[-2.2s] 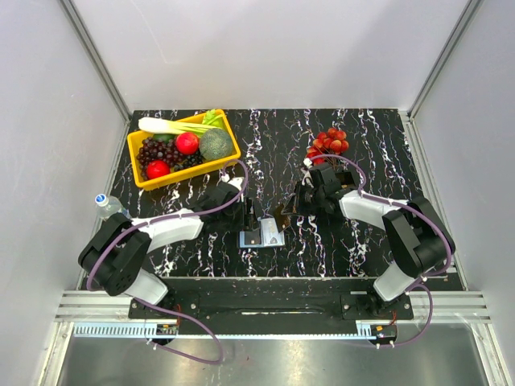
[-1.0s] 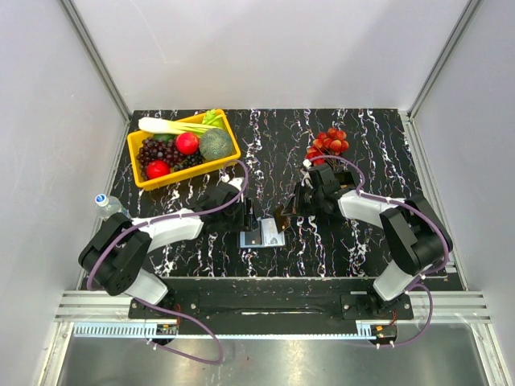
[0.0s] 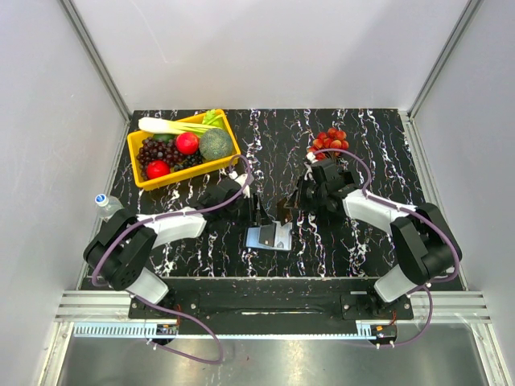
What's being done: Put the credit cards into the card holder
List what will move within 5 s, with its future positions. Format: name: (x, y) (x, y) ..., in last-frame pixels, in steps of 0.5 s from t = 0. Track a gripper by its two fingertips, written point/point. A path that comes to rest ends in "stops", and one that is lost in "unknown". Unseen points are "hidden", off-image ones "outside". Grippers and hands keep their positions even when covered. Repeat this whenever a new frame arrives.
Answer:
dark credit card: (284, 211) (282, 224) (277, 233) (283, 227) (286, 215) (271, 232) (271, 235) (269, 235) (267, 235) (265, 235) (263, 235)
left gripper: (264, 227)/(272, 222) (267, 226)/(276, 221) (269, 226)/(277, 222) (272, 225)/(280, 221) (268, 228)/(276, 224) (251, 236)/(260, 232) (249, 237)/(258, 232) (244, 240)/(253, 235) stops
right gripper: (285, 208)/(286, 206) (282, 220)/(283, 218) (278, 227)/(278, 224) (282, 223)/(283, 220) (287, 212)/(287, 209) (271, 226)/(272, 224) (271, 229)/(272, 226) (269, 230)/(270, 228) (268, 231)/(268, 228) (269, 232)/(267, 229) (271, 234)/(264, 231)

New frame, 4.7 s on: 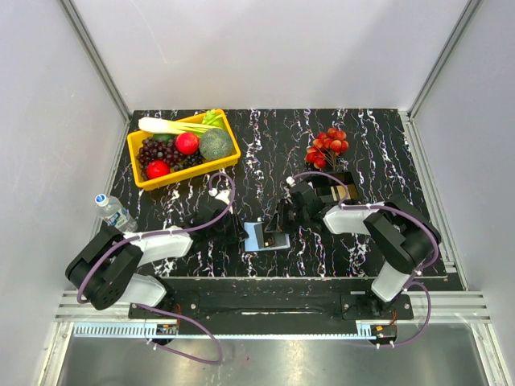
dark credit card: (264, 235) (262, 235) (260, 236) (262, 236) (262, 236) (258, 236) (255, 236) stops
right gripper: (271, 233)/(266, 230) (270, 234)/(262, 232) (269, 235)/(260, 232) (270, 235)/(261, 232) (273, 234)/(265, 232) (268, 236)/(259, 235) (266, 236)/(256, 235) (265, 236)/(255, 235) (272, 232)/(265, 229) (280, 227)/(276, 223) (285, 227)/(281, 222)

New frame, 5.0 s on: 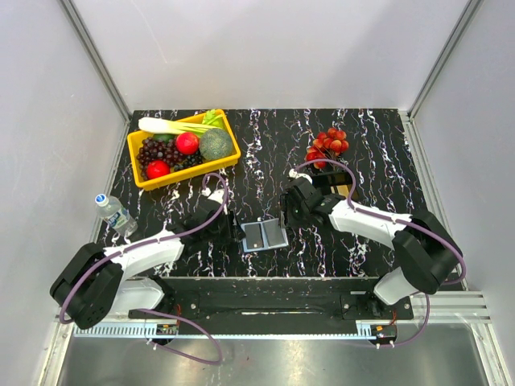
black card holder with light blue sleeves: (265, 236) (265, 236) (265, 236) (266, 236) (267, 236) (268, 236) (271, 234) (276, 233) (279, 232) stops
left gripper: (238, 241)/(246, 236) (233, 242)/(240, 236) (233, 242)/(240, 236) (237, 241)/(245, 236) (241, 240)/(250, 235) (243, 240)/(252, 235) (248, 235)/(258, 231) (259, 229)/(269, 224) (268, 229)/(277, 225) (273, 231)/(283, 228) (272, 231)/(281, 229)
right gripper: (285, 228)/(281, 222) (286, 229)/(282, 224) (288, 231)/(284, 224) (289, 231)/(285, 226) (289, 231)/(285, 227) (289, 232)/(285, 228) (288, 232)/(284, 228) (287, 232)/(283, 228) (294, 231)/(290, 226) (301, 230)/(296, 225) (293, 233)/(288, 229)

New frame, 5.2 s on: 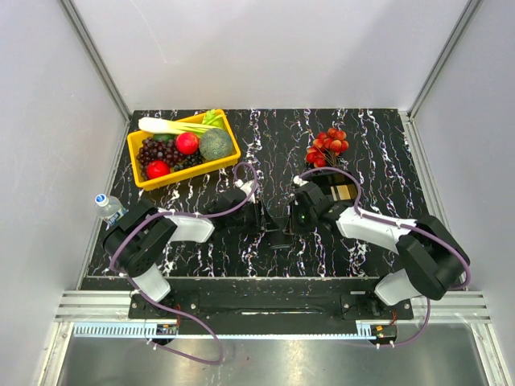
right gripper: (290, 234)/(285, 231) (287, 229)/(284, 227) (286, 231)/(283, 229) (285, 231)/(283, 229) (285, 232)/(283, 229) (285, 232)/(282, 229) (285, 231)/(282, 229) (283, 230)/(280, 228) (282, 227)/(279, 225) (287, 223)/(283, 220) (293, 222)/(287, 218)

